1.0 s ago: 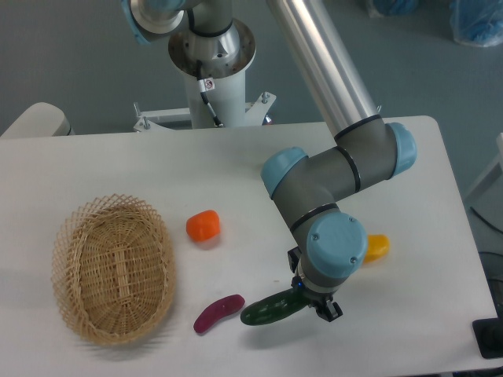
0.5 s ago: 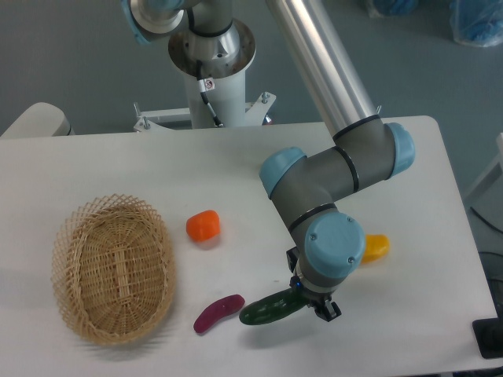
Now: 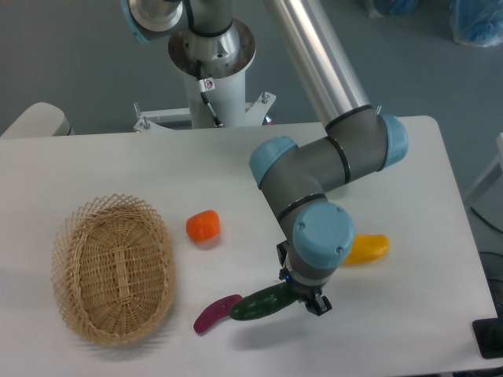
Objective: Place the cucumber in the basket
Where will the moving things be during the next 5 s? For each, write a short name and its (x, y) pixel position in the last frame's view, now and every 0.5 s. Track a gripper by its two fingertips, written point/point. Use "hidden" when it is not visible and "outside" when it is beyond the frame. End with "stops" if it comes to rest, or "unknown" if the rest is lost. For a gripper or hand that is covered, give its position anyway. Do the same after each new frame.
dark green cucumber: (271, 300) (251, 288) (216, 276) (168, 263) (134, 253) (129, 244) (122, 250) (119, 259) stops
gripper: (302, 297)/(296, 288) (285, 285)/(279, 276) (257, 268)/(252, 260) (200, 248)/(195, 240) (164, 243)/(159, 235) (158, 236)/(153, 227) (155, 248)/(144, 228) (140, 265)/(121, 227) (136, 253)/(117, 214) (202, 266)/(177, 228) (279, 301)/(250, 262)

